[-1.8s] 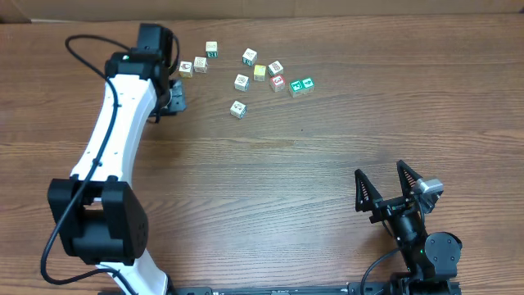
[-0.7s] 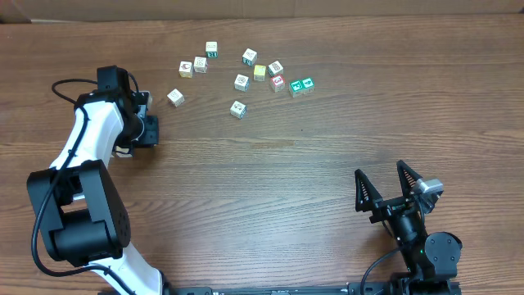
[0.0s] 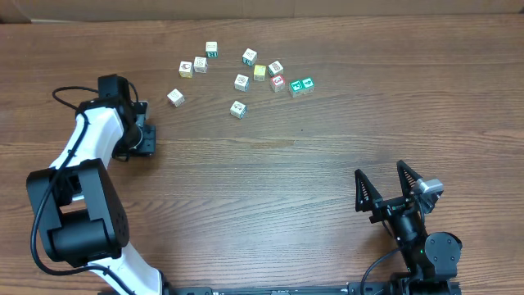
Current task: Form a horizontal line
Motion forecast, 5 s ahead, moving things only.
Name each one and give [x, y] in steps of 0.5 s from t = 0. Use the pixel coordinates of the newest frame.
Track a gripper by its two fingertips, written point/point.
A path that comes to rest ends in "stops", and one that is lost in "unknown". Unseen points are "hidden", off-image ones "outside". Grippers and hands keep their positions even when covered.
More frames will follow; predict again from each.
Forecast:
robot's left gripper: [140, 151]/[147, 151] [136, 150]/[143, 150] [139, 152]/[146, 152] [136, 151]/[148, 151] [135, 147]/[147, 147] [136, 140]/[149, 139] [133, 105]/[148, 105] [218, 58]/[247, 73] [240, 89]/[266, 106] [226, 93]/[253, 108] [228, 99]/[252, 111]

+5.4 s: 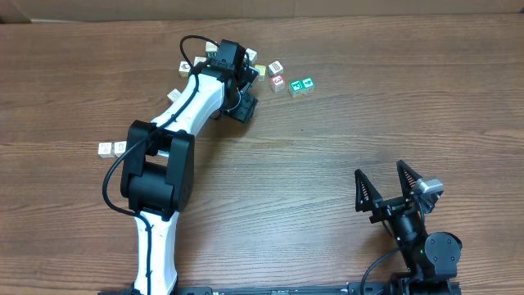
robot's left gripper: [231, 106]/[249, 114] [234, 107]/[246, 113] [237, 108]/[244, 111] [218, 109]/[225, 112] [171, 130]/[179, 130] [164, 141]/[171, 139] [165, 143]/[172, 141] [160, 143]/[167, 142] [157, 144]/[164, 143] stops

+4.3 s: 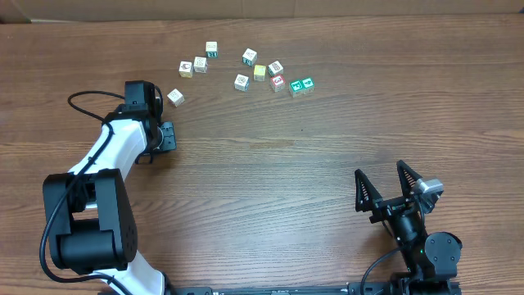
robot's left gripper: [157, 145]/[164, 144] [155, 145]/[161, 144] [155, 145]/[161, 143] [152, 145]/[163, 143] [152, 140]/[164, 138] [149, 124]/[160, 122] [81, 103]/[81, 103] [70, 142]/[71, 141] [72, 141]/[72, 141] [72, 140]/[73, 140] [65, 151]/[65, 150]
robot's right gripper: [359, 171]/[396, 161] [359, 171]/[396, 161] [359, 171]/[396, 161] [359, 171]/[396, 161] [359, 171]/[396, 161] [359, 171]/[396, 161] [359, 171]/[396, 161] [359, 171]/[396, 161] [356, 173]/[379, 165] [343, 170]/[360, 177] [295, 117]/[295, 117]

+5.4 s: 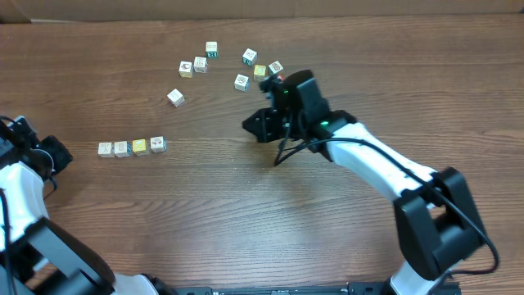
white wooden block: [106, 150] [106, 150] [106, 150] [107, 150] [110, 149] [112, 148] [117, 148] stops
robot's left gripper: [62, 157]/[62, 157] [74, 150]/[74, 150] [83, 153]/[84, 153] [94, 147]/[94, 146] [102, 144]/[102, 144] [105, 143]/[105, 143] [112, 141]/[112, 140] stops
robot's right gripper: [241, 125]/[241, 125] [218, 115]/[218, 115] [206, 124]/[206, 124] [206, 133]/[206, 133] [205, 133]/[205, 133] [198, 139]/[198, 139] [197, 140]/[197, 140] [192, 145]/[192, 145] [184, 142]/[184, 142] [168, 141]/[168, 141] [165, 152]/[165, 152]

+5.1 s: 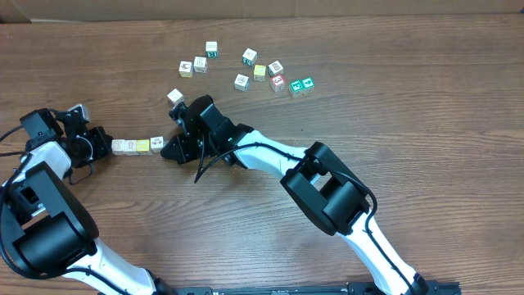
robot's left gripper: [112, 140]/[113, 140] [112, 140]/[113, 140] [112, 140]/[113, 140] [112, 140]/[113, 140] [112, 140]/[113, 140] [112, 140]/[112, 140] [113, 141]/[113, 141] [66, 114]/[66, 113] [102, 124]/[102, 124] [161, 200]/[162, 201] [142, 201]/[194, 229]
robot's right gripper: [164, 154]/[164, 154] [168, 142]/[168, 142] [174, 134]/[174, 134] [170, 141]/[170, 141] [167, 143]/[167, 143] [166, 146]/[166, 146] [174, 141]/[174, 141] [223, 108]/[223, 108] [298, 111]/[298, 111] [382, 201]/[383, 201] [392, 249]/[432, 238]

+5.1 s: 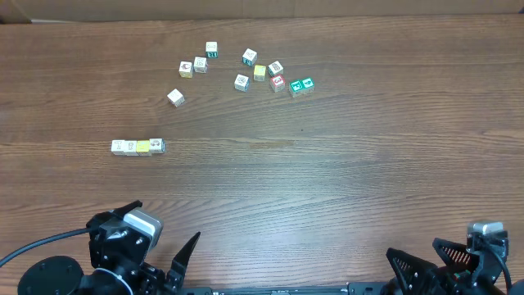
robot's left gripper: [144, 207]/[195, 235] [143, 217]/[194, 243] [149, 172]/[197, 188] [162, 167]/[205, 182] [167, 170]/[207, 183] stops
robot's right gripper: [392, 253]/[433, 242] [392, 256]/[434, 246] [392, 256]/[433, 246] [392, 256]/[433, 246] [392, 256]/[433, 246] [392, 256]/[433, 246] [393, 224]/[437, 212] [351, 170]/[394, 156] [347, 180]/[387, 165] stops

